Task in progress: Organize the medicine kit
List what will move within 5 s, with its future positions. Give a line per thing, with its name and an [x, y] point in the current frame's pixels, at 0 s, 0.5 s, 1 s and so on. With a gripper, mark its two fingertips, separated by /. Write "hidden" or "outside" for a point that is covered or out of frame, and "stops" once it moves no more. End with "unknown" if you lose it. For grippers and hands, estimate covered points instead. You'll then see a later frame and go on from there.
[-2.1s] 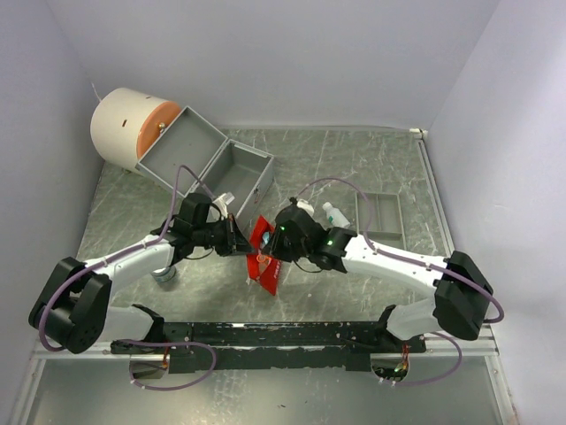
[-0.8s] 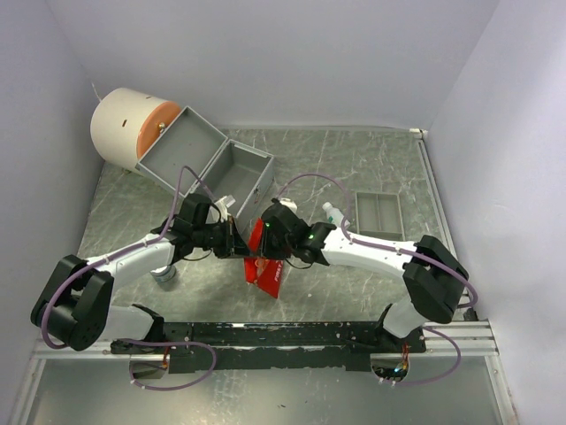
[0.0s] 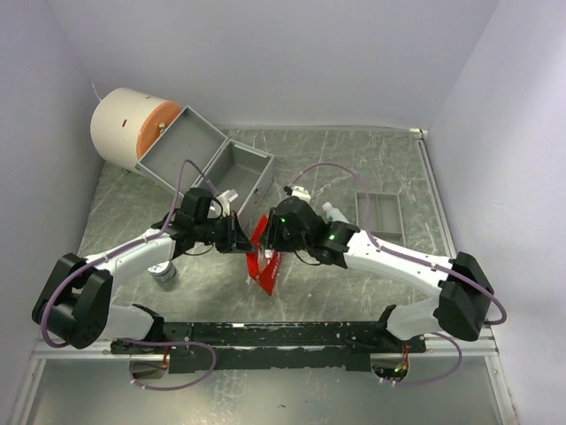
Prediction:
red first aid pouch: [264, 255] [262, 254] [261, 253] [261, 252] [261, 252] [263, 249] [266, 244] [269, 243] [271, 243] [272, 238] [276, 216]
robot's left gripper: [255, 250]/[255, 250] [255, 248]/[255, 248] [255, 247]/[255, 247] [255, 247]/[255, 247] [255, 247]/[255, 247] [256, 246]/[256, 246] [259, 240]/[259, 240] [260, 239]/[260, 239] [259, 241]/[259, 241] [249, 232]/[257, 246] [236, 211]/[248, 225]
robot's right gripper: [260, 239]/[270, 240] [267, 236]/[281, 236] [269, 256]/[286, 255] [266, 250]/[283, 249] [269, 258]/[282, 257] [270, 242]/[285, 239] [284, 200]/[293, 188] [280, 216]/[281, 201] [273, 224]/[273, 219] [273, 214]/[273, 213] [281, 194]/[281, 194]

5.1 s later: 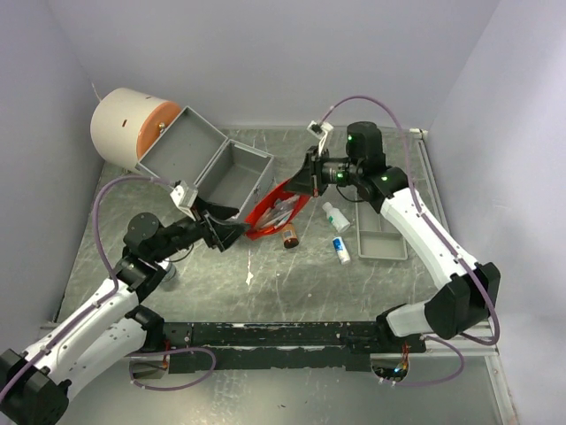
red first aid pouch: [277, 212] [284, 196] [286, 196] [284, 194] [281, 198] [275, 207] [266, 214] [259, 215] stops
robot's left gripper: [237, 209]/[249, 224] [245, 200]/[255, 219] [250, 198]/[258, 222] [255, 197]/[262, 219] [256, 207]/[256, 207] [252, 221]/[252, 221] stops
robot's right gripper: [284, 188]/[284, 187] [297, 172]/[297, 171] [299, 169]/[300, 169] [299, 168]/[299, 168] [299, 169]/[302, 168] [305, 182]/[315, 180] [292, 185]/[306, 180] [243, 219]/[248, 217] [239, 210]/[245, 209] stops

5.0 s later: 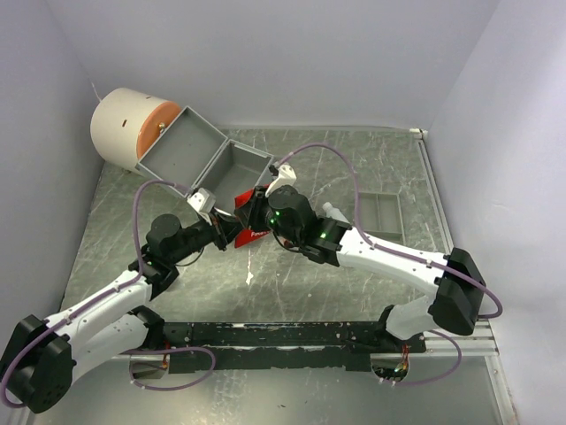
robot's right gripper: [236, 210]/[242, 210] [239, 209]/[241, 209] [245, 211]/[247, 211] [251, 207]/[253, 207] [251, 209]/[252, 208] [254, 205]/[255, 204] [259, 210]/[262, 208] [249, 214]/[254, 211] [244, 210]/[250, 206] [247, 203]/[248, 202] [247, 203]/[248, 203]

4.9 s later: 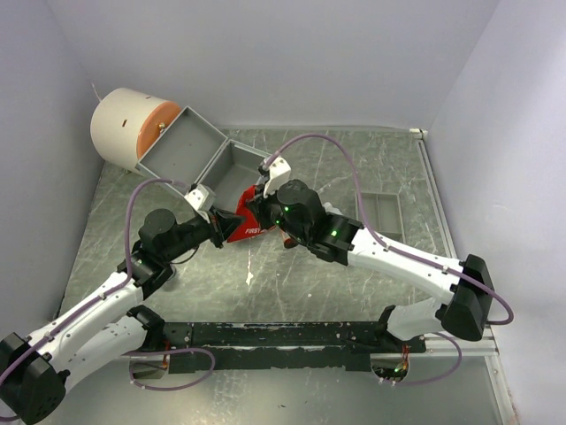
red first aid pouch: [251, 216] [248, 219] [252, 228] [244, 229] [240, 229] [236, 229] [239, 232] [246, 233] [247, 235] [250, 235] [252, 243]
robot's left gripper: [244, 216]/[244, 216] [241, 213]/[247, 219] [242, 213]/[245, 216] [236, 214]/[245, 220] [231, 219]/[234, 220] [229, 218]/[237, 221] [239, 225]/[240, 226] [243, 227]/[251, 233] [243, 237]/[245, 238] [244, 239]/[244, 239] [252, 241]/[252, 241]
robot's right gripper: [247, 203]/[248, 202] [249, 207]/[250, 206] [245, 213]/[246, 213] [245, 218]/[246, 218] [244, 218]/[245, 217] [243, 226]/[245, 225] [244, 229]/[249, 225] [248, 224]/[255, 220] [250, 221]/[257, 218] [264, 228]/[267, 226] [251, 238]/[253, 236]

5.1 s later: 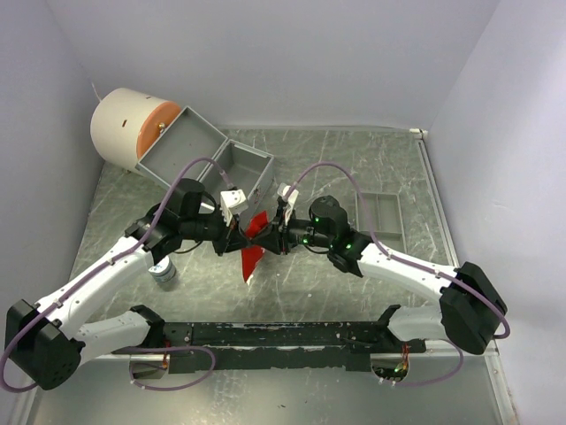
robot's left gripper: [252, 244]/[252, 244] [251, 247]/[251, 247] [247, 239]/[251, 247] [247, 240]/[247, 240] [247, 240]/[247, 240] [247, 241]/[247, 241] [247, 241]/[247, 241] [247, 244]/[247, 244] [246, 242]/[246, 242] [239, 238]/[239, 238] [237, 239]/[237, 241]
robot's right gripper: [251, 241]/[254, 236] [250, 245]/[251, 242] [247, 236]/[248, 235] [250, 224]/[251, 223] [248, 240]/[252, 235] [246, 244]/[249, 239] [250, 239]/[253, 234] [251, 240]/[253, 235] [262, 229]/[271, 213] [255, 220]/[259, 199] [251, 228]/[251, 226]

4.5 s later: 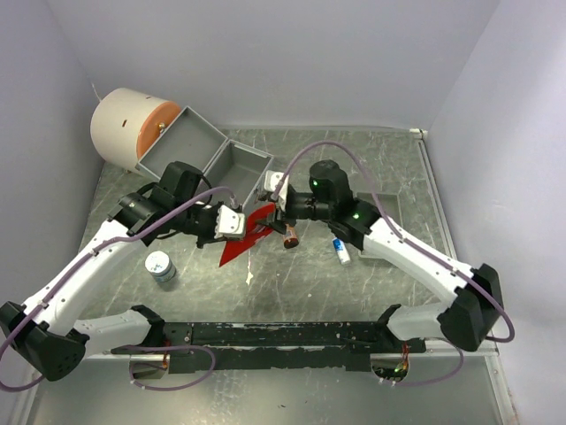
red first aid pouch: [249, 235] [245, 244] [262, 237] [266, 237] [264, 237] [258, 233] [250, 225] stops
robot's left gripper: [239, 238]/[239, 238] [237, 238]/[237, 242] [235, 231]/[241, 253] [239, 224]/[244, 246] [244, 227]/[246, 237] [245, 225]/[245, 225] [246, 219]/[246, 219] stops
robot's right gripper: [255, 221]/[258, 200] [251, 228]/[251, 226] [269, 220]/[269, 219] [272, 222]/[272, 221] [270, 225]/[270, 224] [275, 227]/[280, 212] [253, 232]/[259, 223] [244, 221]/[250, 214] [249, 213]/[250, 213] [248, 221]/[253, 215] [245, 217]/[248, 214]

